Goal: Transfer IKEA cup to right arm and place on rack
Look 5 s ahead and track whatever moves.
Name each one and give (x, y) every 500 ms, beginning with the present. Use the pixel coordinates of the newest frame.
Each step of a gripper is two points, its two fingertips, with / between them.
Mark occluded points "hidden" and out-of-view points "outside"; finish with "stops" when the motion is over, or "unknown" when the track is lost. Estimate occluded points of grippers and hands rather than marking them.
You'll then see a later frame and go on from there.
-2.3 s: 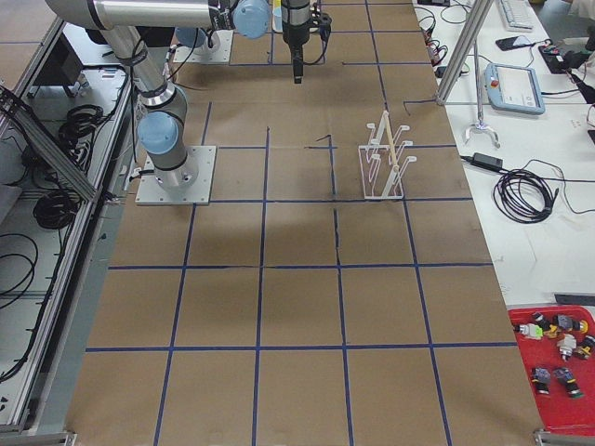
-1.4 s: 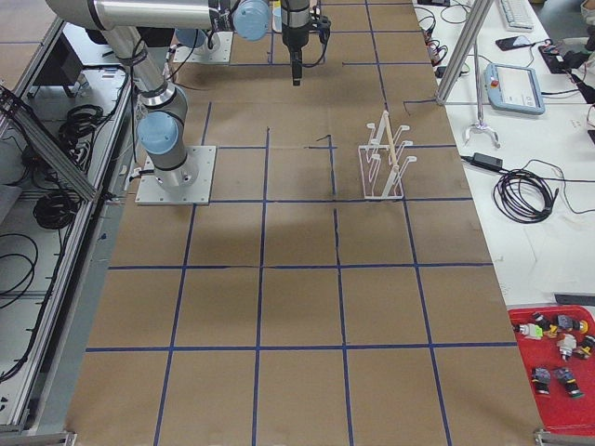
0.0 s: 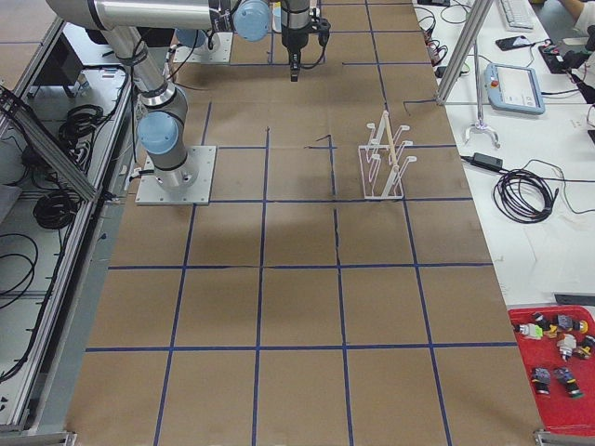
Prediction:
robot's left gripper: outside outside outside outside outside outside outside outside outside outside/(309, 8) (308, 8)/(310, 17)
robot's right gripper: (295, 80)/(295, 81) (294, 72)/(295, 85) (294, 68)/(295, 86) (294, 68)/(295, 86) (294, 68)/(295, 86) (294, 68)/(295, 86) (294, 68)/(295, 86) (295, 68)/(295, 86) (295, 68)/(296, 86) (299, 60)/(299, 80) (309, 52)/(310, 73)

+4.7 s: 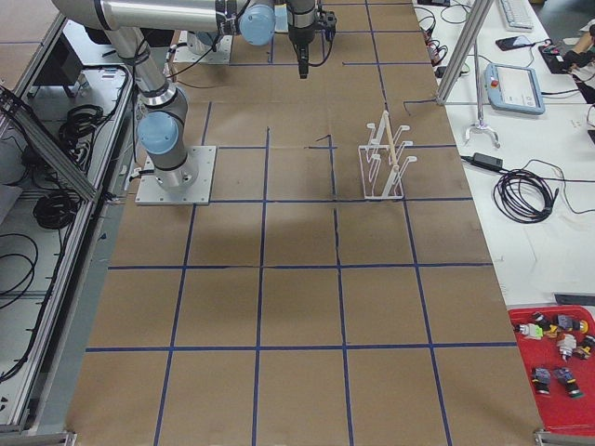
white cup: hidden hidden hidden hidden hidden hidden hidden hidden hidden (358, 15) (348, 21)
robot's left gripper: (307, 2)/(309, 12) (309, 10)/(311, 19) (311, 14)/(313, 24) (312, 18)/(313, 24) (313, 19)/(313, 19) outside outside outside outside (359, 8)/(358, 8) (339, 24)/(339, 24)
robot's right gripper: (304, 56)/(305, 77) (313, 48)/(314, 71) (318, 40)/(320, 64) (325, 38)/(319, 64) (331, 41)/(319, 66) (336, 34)/(324, 59) (330, 36)/(319, 60) (328, 32)/(317, 56) stops

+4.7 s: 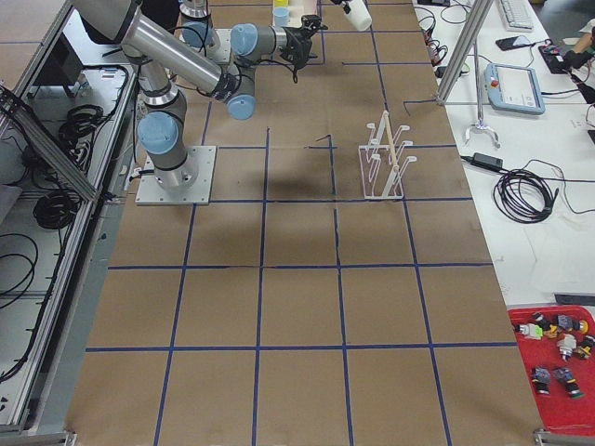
white cup: (358, 15) (342, 24) (327, 33) (321, 36) stops
robot's left gripper: (352, 14)/(351, 14) (334, 26)/(334, 26) (320, 31)/(319, 31) (311, 34)/(310, 34) (311, 34)/(311, 34) (311, 34)/(311, 34) (311, 34)/(311, 34) (311, 34)/(311, 34) (312, 34)/(312, 34) (313, 33)/(312, 33) (320, 30)/(313, 30)
robot's right gripper: (327, 30)/(318, 55) (328, 29)/(318, 55) (331, 34)/(321, 59) (334, 40)/(322, 64) (338, 34)/(325, 57) stops

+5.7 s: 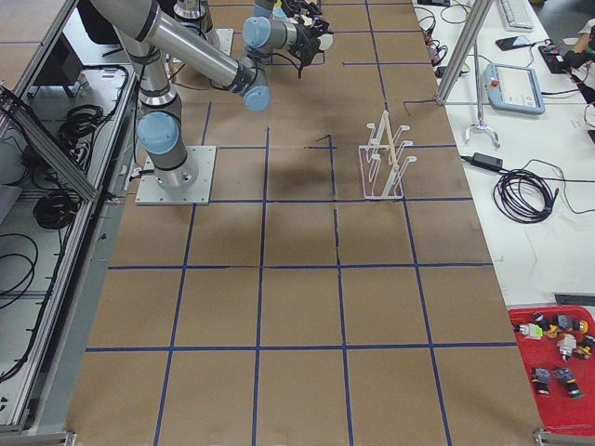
white cup: (322, 38) (328, 39) (344, 48) (367, 64) (390, 79) (404, 93) (408, 105) (412, 117) (409, 126) (404, 134) (403, 137)
robot's left gripper: (324, 26)/(307, 25) (327, 10)/(313, 8) (344, 7)/(338, 6) (347, 8)/(348, 13) outside/(334, 5) outside outside outside outside outside/(288, 1) (288, 7)/(287, 17)
robot's right gripper: (332, 33)/(324, 50) (336, 32)/(328, 48) (354, 40)/(348, 59) (369, 54)/(368, 75) (399, 63)/(403, 80) (416, 83)/(422, 97) (423, 95)/(429, 109) (422, 104)/(427, 118) (419, 109)/(424, 123) (416, 109)/(421, 125) (414, 103)/(421, 124)

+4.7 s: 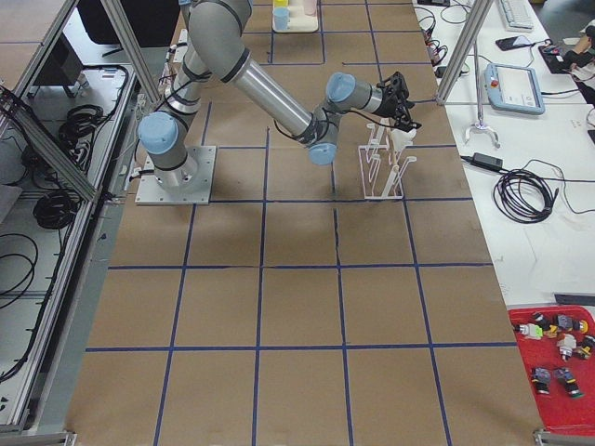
light blue cup: (281, 19) (281, 19) (281, 19) (281, 19) hidden hidden hidden hidden hidden hidden (355, 21)
robot's left gripper: outside/(289, 6) (286, 12)/(285, 22) (282, 16)/(281, 26) (281, 19)/(281, 25) (283, 20)/(283, 20) outside outside outside outside (369, 3)/(369, 3) (350, 20)/(350, 20)
robot's right gripper: (414, 106)/(421, 127) (415, 99)/(422, 120) (409, 74)/(417, 94) (390, 52)/(392, 78) (369, 37)/(365, 67) (357, 37)/(349, 66) (356, 36)/(345, 63) stops

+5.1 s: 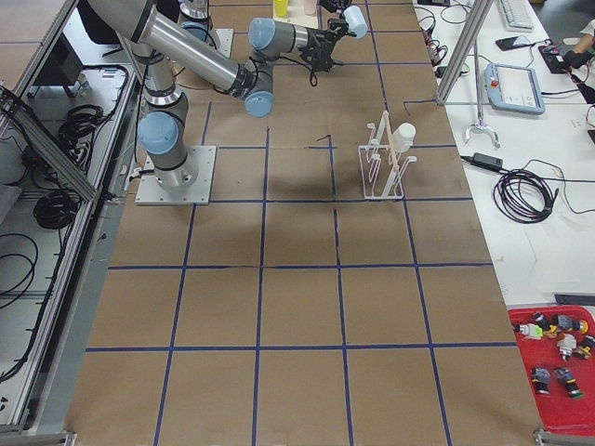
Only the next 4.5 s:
light blue cup: (355, 21) (347, 26) (344, 29) (343, 30) stops
robot's left gripper: (347, 22)/(346, 22) (336, 27)/(336, 27) stops
robot's right gripper: (356, 37)/(344, 63) (355, 37)/(343, 63) (349, 34)/(336, 58) (343, 31)/(329, 54) (342, 27)/(328, 50) (348, 23)/(335, 46) (352, 26)/(338, 48) (355, 25)/(341, 47) stops

